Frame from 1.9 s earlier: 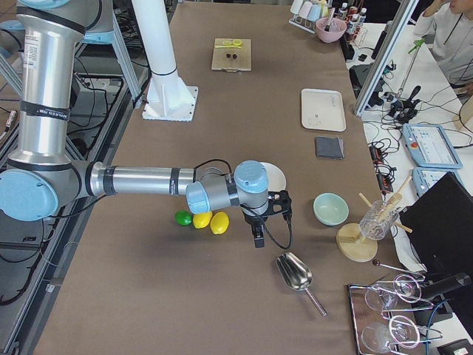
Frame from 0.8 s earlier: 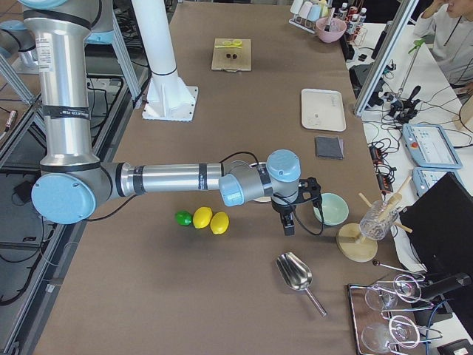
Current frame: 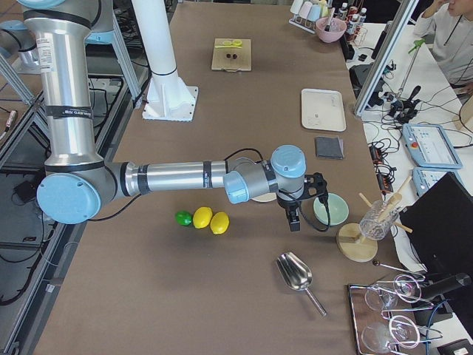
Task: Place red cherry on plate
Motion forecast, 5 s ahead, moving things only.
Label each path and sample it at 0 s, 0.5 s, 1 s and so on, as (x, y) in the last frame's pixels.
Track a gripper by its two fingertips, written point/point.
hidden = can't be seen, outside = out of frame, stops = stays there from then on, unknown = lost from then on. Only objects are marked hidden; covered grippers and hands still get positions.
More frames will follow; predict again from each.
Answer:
round white plate: (262, 182) (262, 182) (262, 182) (262, 182) (262, 182) (262, 181) (262, 180) (263, 175) (270, 148) (273, 124) (265, 112)
robot's left gripper: outside outside outside outside outside/(261, 1) (262, 12)/(261, 15) (261, 14)/(261, 17) (259, 19)/(259, 22) (248, 33)/(249, 37) (239, 44)/(239, 50) (235, 49)/(234, 55)
robot's right gripper: (287, 202)/(293, 227) (287, 203)/(293, 227) (277, 195)/(285, 218) (274, 188)/(281, 210) (278, 182)/(283, 201) (274, 186)/(277, 202) (271, 192)/(273, 205) (271, 197)/(271, 199) (279, 170)/(279, 171) (271, 134)/(271, 135) (261, 119)/(261, 120)

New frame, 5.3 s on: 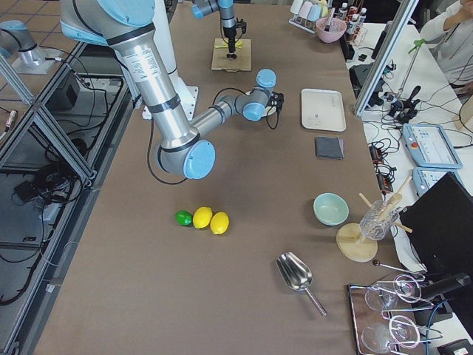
dark red cherry: (228, 55) (228, 55) (228, 55) (232, 64) (237, 75) (243, 92) (248, 104) stops
dark red cherry: (235, 56) (235, 56) (235, 56) (238, 62) (243, 72) (249, 88) (255, 101) stops
robot's left gripper: (234, 51)/(233, 57) (234, 53)/(233, 58) (235, 56)/(234, 58) (236, 58)/(236, 59) (243, 70)/(242, 71) (249, 85)/(249, 86) (255, 90)/(255, 94) (269, 73)/(269, 82) (290, 35)/(287, 43) (283, 11)/(279, 18) (274, 6)/(272, 13)
robot's right gripper: (257, 115)/(256, 116) (254, 113)/(253, 114) (256, 109)/(255, 117) (270, 103)/(267, 119) (291, 112)/(288, 132) (293, 142)/(293, 164) (295, 151)/(294, 175) (289, 163)/(286, 186) (282, 176)/(280, 199) (277, 200)/(277, 224) (273, 210)/(273, 235)

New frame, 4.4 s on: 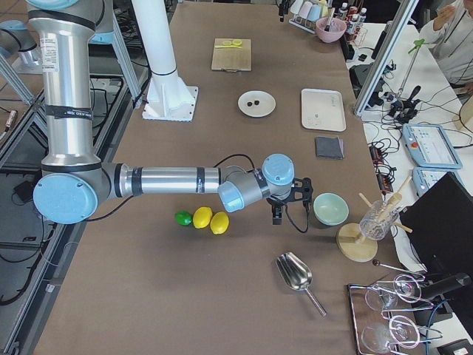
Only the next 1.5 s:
robot's left gripper: (286, 15)/(282, 22) (276, 6)/(273, 13) (272, 6)/(269, 12) (268, 1)/(266, 7)
robot's right gripper: (277, 194)/(277, 218) (274, 209)/(274, 233) (271, 213)/(271, 238) (269, 215)/(268, 240)

